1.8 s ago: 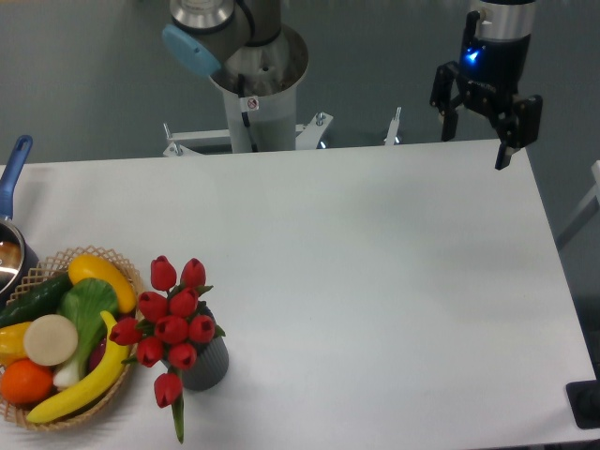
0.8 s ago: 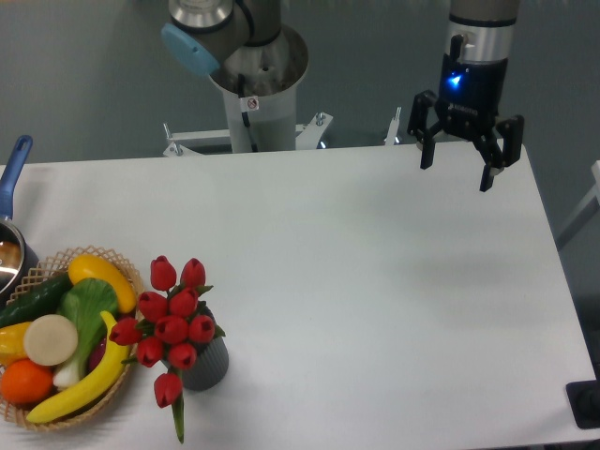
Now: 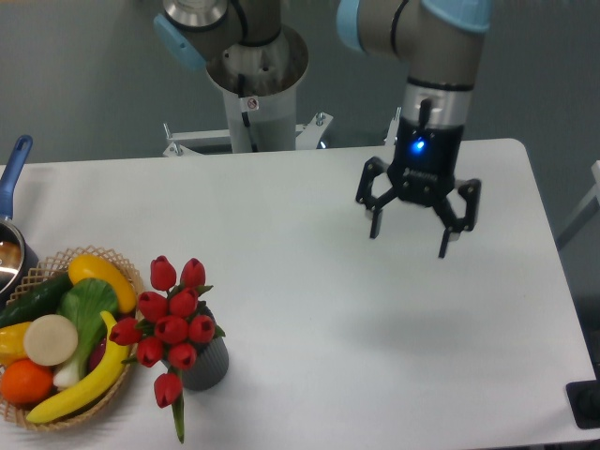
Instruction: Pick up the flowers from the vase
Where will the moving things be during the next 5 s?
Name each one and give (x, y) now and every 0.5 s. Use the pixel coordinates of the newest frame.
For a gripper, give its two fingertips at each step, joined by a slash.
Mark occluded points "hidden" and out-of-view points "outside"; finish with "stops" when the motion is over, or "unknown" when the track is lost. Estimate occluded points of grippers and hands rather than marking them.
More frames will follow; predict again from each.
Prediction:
red tulip bouquet: (172, 330) (172, 330) (170, 315) (169, 300) (166, 294) (159, 301) (165, 297) (169, 293) stops
dark grey ribbed vase: (192, 344) (192, 344) (191, 331) (190, 319) (189, 313) stops
gripper: (433, 259)/(370, 242) (382, 300)/(324, 275) (329, 311)/(278, 276) (310, 297)/(264, 259) (253, 308)/(212, 264) (219, 321)/(181, 274) (228, 320)/(191, 274) (238, 297)/(201, 254) (224, 286)/(187, 243) (211, 296)/(176, 250) (220, 306)/(184, 260)

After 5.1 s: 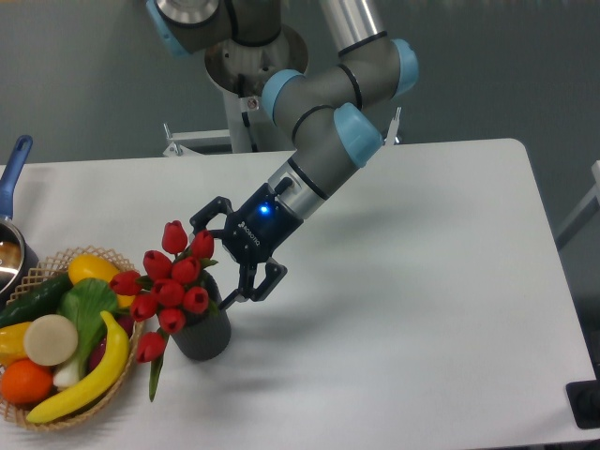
red tulip bouquet: (169, 293) (169, 293) (169, 293) (168, 298) (169, 301) (162, 285) (157, 268) (152, 253) (162, 236) (272, 221) (424, 209)
gripper: (223, 305)/(187, 259) (221, 306)/(186, 260) (204, 315)/(171, 268) (192, 316)/(170, 283) (188, 313)/(175, 292) (186, 304)/(172, 283) (178, 283)/(161, 262) (172, 274)/(153, 252) (180, 262)/(158, 241) (258, 253)/(230, 233) (494, 210)/(459, 201)

